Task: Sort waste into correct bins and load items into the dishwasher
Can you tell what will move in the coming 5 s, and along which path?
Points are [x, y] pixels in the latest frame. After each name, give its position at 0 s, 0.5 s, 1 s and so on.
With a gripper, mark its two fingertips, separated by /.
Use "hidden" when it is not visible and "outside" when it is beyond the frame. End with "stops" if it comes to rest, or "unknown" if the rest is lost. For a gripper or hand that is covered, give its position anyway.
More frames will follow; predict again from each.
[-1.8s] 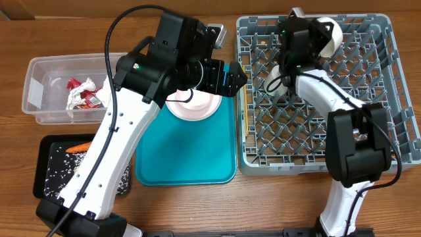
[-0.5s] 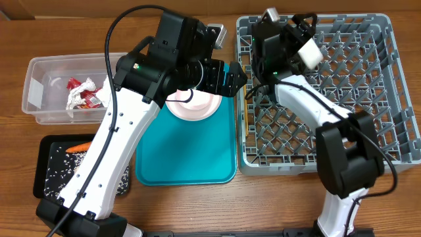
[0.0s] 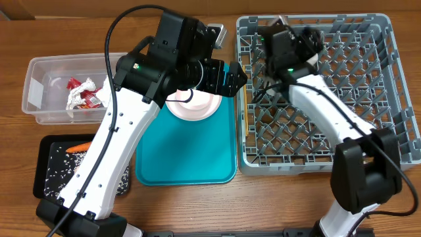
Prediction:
white bowl: [305, 55] [299, 51] [299, 51] [299, 51] [298, 53] [296, 56] stops
robot's left gripper: [212, 73]/[245, 79] [212, 73]/[245, 79] [212, 73]/[245, 79] [212, 73]/[245, 79] [212, 73]/[245, 79] [212, 73]/[245, 79] [212, 73]/[245, 79] [212, 73]/[245, 79] [196, 68]/[231, 73] [168, 78]/[204, 82] [168, 91]/[200, 91]
robot's right gripper: [295, 51]/[317, 37] [307, 47]/[317, 48] [315, 48]/[315, 48] [311, 46]/[313, 46] [310, 49]/[312, 49] [296, 57]/[298, 57] [296, 55]/[299, 56] [296, 101]/[296, 101] [292, 110]/[301, 114] [291, 109]/[302, 115] [289, 109]/[304, 116]

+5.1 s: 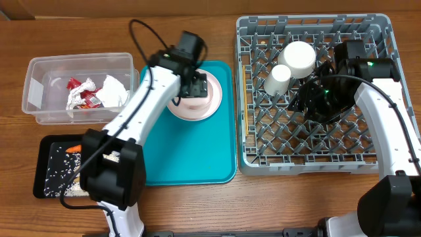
pink bowl: [195, 92] [195, 92] [195, 92] [195, 92] [195, 92] [195, 92] [195, 92] [195, 91] [204, 89] [223, 88] [230, 90]
robot's left gripper: [166, 92]/[197, 90] [162, 90]/[193, 84] [163, 92]/[192, 86] [163, 92]/[192, 86] [170, 89]/[198, 83] [177, 101]/[193, 97] [176, 100]/[185, 98] [179, 97]/[182, 96] [176, 80]/[176, 80] [199, 85]/[199, 85] [208, 92]/[209, 92]
robot's right gripper: [289, 108]/[304, 116] [289, 108]/[304, 116] [288, 108]/[305, 116] [288, 108]/[305, 116] [288, 107]/[304, 115] [288, 106]/[304, 114] [288, 105]/[305, 114] [288, 105]/[305, 114] [284, 105]/[308, 117] [270, 105]/[287, 115] [254, 93]/[263, 95]

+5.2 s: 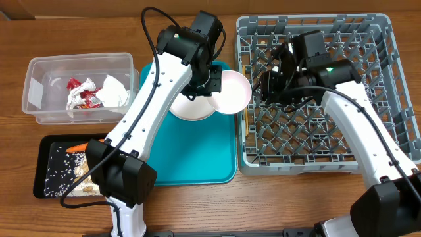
pink bowl: [229, 92] [224, 93] [228, 94] [232, 96] [292, 79] [353, 63] [413, 46] [389, 74] [358, 94] [347, 101] [342, 107]
robot's left gripper: [209, 93]/[209, 93] [202, 93]/[203, 93] [208, 94]/[208, 94] [207, 95]/[215, 95] [209, 81]/[228, 80] [177, 81]/[205, 74] [173, 80]/[202, 75] stops
robot's right gripper: [251, 92]/[261, 94] [243, 91]/[254, 93] [243, 94]/[252, 96] [250, 98]/[250, 98] [262, 91]/[262, 91] [363, 67]/[363, 67] outside [389, 78]/[389, 78] [366, 97]/[366, 97] [356, 101]/[356, 101] [349, 105]/[349, 105]

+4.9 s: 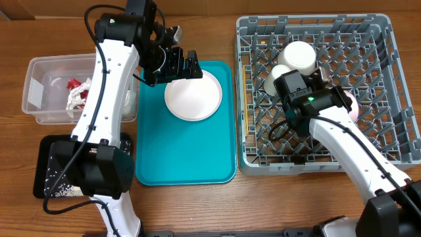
pink bowl: [341, 107] [345, 110] [345, 112] [343, 111] [345, 111] [345, 107] [345, 102] [343, 101] [339, 102] [320, 102] hidden
robot's right gripper: [349, 103]/[349, 103] [353, 108]/[353, 108] [352, 107]/[352, 107] [350, 109]/[350, 109] [352, 111]/[352, 111] [354, 94]/[354, 94] [354, 93]/[354, 93] [346, 95]/[346, 95] [336, 103]/[342, 99] [311, 113]/[322, 108] [295, 126]/[306, 122]

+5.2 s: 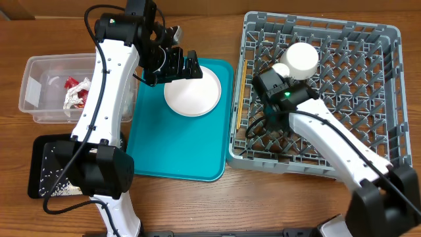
robot's left gripper: [173, 80]/[202, 75] [173, 80]/[202, 75] [173, 80]/[202, 75] [173, 80]/[202, 75] [173, 80]/[202, 75] [173, 80]/[202, 75] [173, 80]/[202, 75] [173, 80]/[202, 75] [173, 80]/[202, 75] [172, 77]/[201, 72] [160, 74]/[190, 71]
robot's right gripper: [282, 118]/[295, 115] [250, 106]/[272, 103] [236, 100]/[254, 100] [229, 103]/[245, 104] [231, 111]/[237, 112] [234, 113]/[239, 114] [234, 115]/[240, 116] [232, 106]/[247, 106] [219, 105]/[236, 104] [203, 121]/[225, 117] [202, 138]/[202, 138]

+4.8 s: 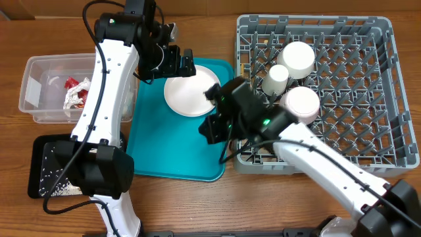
pale pink plate: [192, 91] [192, 91] [192, 91] [192, 91] [192, 91] [193, 91] [197, 96] [195, 100] [184, 84] [193, 87] [204, 95]
robot's left gripper: [164, 75]/[195, 72] [157, 74]/[188, 71] [157, 86]/[187, 83] [155, 89]/[185, 86] [155, 97]/[184, 93] [158, 100]/[185, 97] [165, 106]/[179, 104] [170, 109]/[170, 109] [152, 81]/[153, 81] [158, 91]/[158, 91] [171, 94]/[171, 94]
robot's right gripper: [201, 131]/[201, 131] [206, 138]/[206, 138] [207, 138]/[209, 138] [210, 141]/[210, 141] [204, 138]/[208, 138] [204, 138]/[208, 138] [204, 138]/[208, 138] [197, 138]/[216, 140] [197, 118]/[217, 119] [243, 91]/[250, 94] [233, 100]/[241, 102]

